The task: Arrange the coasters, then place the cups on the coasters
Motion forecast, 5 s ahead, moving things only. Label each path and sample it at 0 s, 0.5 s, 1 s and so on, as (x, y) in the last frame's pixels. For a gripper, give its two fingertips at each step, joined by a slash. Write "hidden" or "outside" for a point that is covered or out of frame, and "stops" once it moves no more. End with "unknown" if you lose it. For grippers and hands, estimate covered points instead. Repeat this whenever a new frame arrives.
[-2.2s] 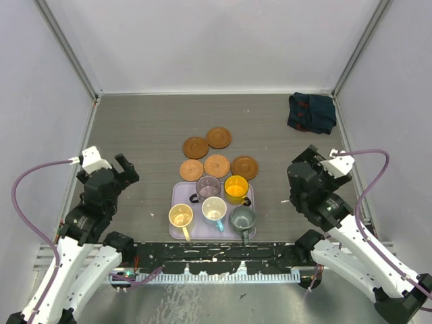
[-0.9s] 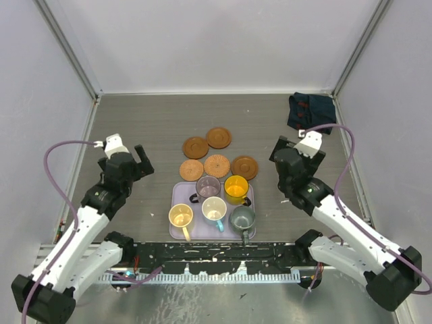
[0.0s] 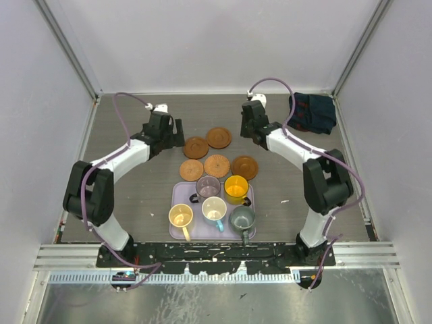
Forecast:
dark brown wooden coaster: (196, 147) (196, 147) (196, 147) (196, 147) (196, 147) (196, 147) (197, 145) (198, 139) (207, 138) (212, 139) (212, 139)
dark brown wooden coaster: (219, 138) (219, 138) (219, 138) (219, 138) (219, 138) (219, 138) (225, 138) (239, 138) (259, 136) (271, 136) (271, 136)
robot's left gripper: (160, 143)/(181, 140) (169, 138)/(190, 136) (173, 138)/(194, 136) (187, 140)/(189, 140) (189, 142)/(193, 142) (190, 145)/(196, 144) (197, 141)/(203, 140) (209, 137)/(215, 136) (218, 139)/(223, 138) (236, 138)/(242, 138) (222, 132)/(229, 133)
robot's right gripper: (246, 130)/(246, 130) (230, 133)/(230, 133) (222, 134)/(222, 134) (216, 139)/(216, 139) (217, 140)/(217, 140) (217, 141)/(217, 141) (222, 140)/(222, 140) (248, 136)/(248, 136) (269, 135)/(269, 135) (279, 137)/(279, 137) (269, 127)/(269, 127)

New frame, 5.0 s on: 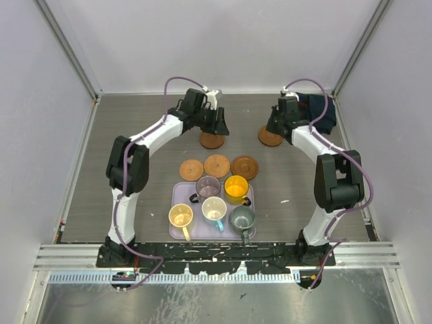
dark brown wooden coaster: (244, 167) (244, 167) (244, 162) (244, 149) (245, 141) (244, 138) stops
robot's left gripper: (221, 132)/(228, 133) (208, 141)/(216, 142) (205, 142)/(214, 144) (206, 139)/(215, 142) (209, 136)/(218, 138) (206, 134)/(215, 135) (203, 131)/(213, 132) (204, 131)/(214, 132) (204, 131)/(214, 131) (205, 130)/(214, 131) (203, 122)/(214, 123)
robot's right gripper: (268, 127)/(268, 127) (247, 161)/(247, 161) (246, 155)/(246, 155) (246, 138)/(246, 138) (247, 132)/(247, 132) (242, 129)/(242, 129) (240, 128)/(240, 128) (239, 128)/(239, 128) (234, 130)/(234, 130) stops

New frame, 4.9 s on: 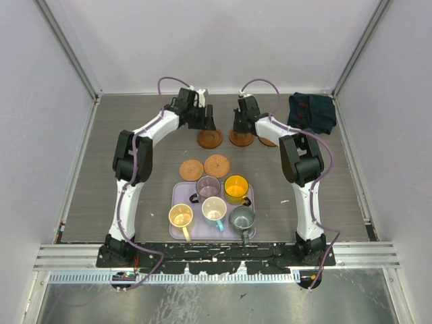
light woven coaster: (217, 166) (217, 166) (217, 166) (217, 166) (217, 166) (213, 164) (201, 159) (187, 151) (175, 142) stops
light woven coaster: (191, 170) (191, 170) (191, 170) (191, 170) (191, 170) (188, 171) (181, 172) (177, 173) stops
robot's left gripper: (204, 127)/(215, 128) (190, 128)/(203, 130) (185, 161)/(199, 165) (196, 154)/(216, 159) (202, 160)/(223, 166) (195, 162)/(216, 168) (173, 160)/(195, 160) (160, 156)/(181, 153) (152, 149)/(173, 144) (153, 146)/(173, 142) (151, 135)/(172, 130)
robot's right gripper: (235, 130)/(235, 130) (243, 115)/(243, 115) (263, 126)/(263, 126) (263, 133)/(263, 133) (264, 137)/(264, 137) (260, 135)/(260, 135) (260, 136)/(260, 136) stops

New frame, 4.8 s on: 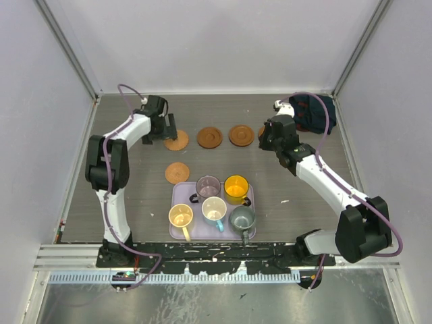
light woven coaster: (177, 173) (177, 173) (177, 173) (177, 173) (175, 171) (162, 167) (150, 154) (146, 140) stops
robot's left gripper: (152, 143)/(173, 139) (148, 140)/(170, 135) (154, 164)/(176, 161) (155, 171)/(176, 170) (156, 171)/(170, 171) (147, 168)/(158, 167) (131, 155)/(141, 152) (132, 142)/(141, 139) (132, 142)/(142, 139) (131, 141)/(143, 137) (138, 133)/(142, 131)
robot's right gripper: (260, 138)/(260, 138) (261, 143)/(262, 143) (263, 144)/(263, 144) (272, 141)/(272, 141) (273, 141)/(273, 141) stops

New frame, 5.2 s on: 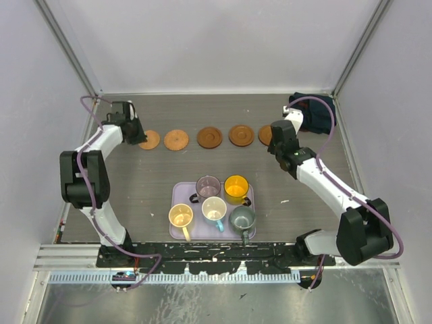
robot's left gripper: (146, 140)/(147, 140) (164, 149)/(165, 149) (166, 152)/(166, 151) (170, 148)/(170, 147) (170, 148)/(171, 148) (162, 145)/(165, 144) (145, 155)/(161, 152) (136, 163)/(158, 157) (137, 176)/(160, 173) (150, 184)/(172, 183) (163, 184)/(184, 186)
robot's right gripper: (276, 143)/(276, 143) (277, 144)/(278, 144) (278, 144)/(278, 144) (278, 144)/(279, 144) (279, 145)/(279, 145) (282, 145)/(282, 145) (284, 143)/(305, 151) (295, 147)/(316, 159) (285, 159)/(303, 165) (264, 177)/(280, 179) (254, 189)/(269, 188)

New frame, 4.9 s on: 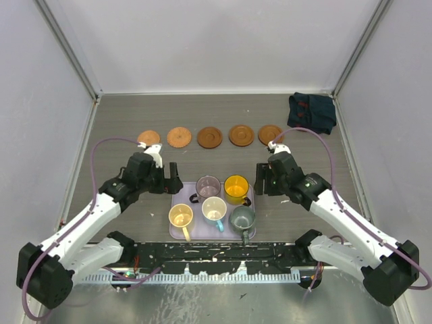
yellow cup with black handle: (236, 190) (236, 190) (236, 190) (236, 188) (236, 188) (236, 188) (236, 187) (242, 169) (256, 140) (281, 127) (277, 125)
robot's left gripper: (161, 183)/(182, 185) (166, 184)/(187, 186) (166, 184)/(187, 186) (167, 185)/(187, 186) (167, 185)/(187, 187) (167, 184)/(188, 186) (167, 184)/(188, 186) (167, 183)/(188, 185) (167, 181)/(188, 183) (167, 179)/(188, 181) (167, 172)/(188, 174)
robot's right gripper: (255, 187)/(271, 187) (247, 195)/(259, 193) (240, 203)/(252, 200) (242, 204)/(251, 201) (242, 204)/(251, 201) (243, 203)/(249, 201) (242, 201)/(246, 199) (248, 178)/(252, 177) (258, 148)/(262, 147) (284, 134)/(287, 134) (276, 133)/(280, 132)

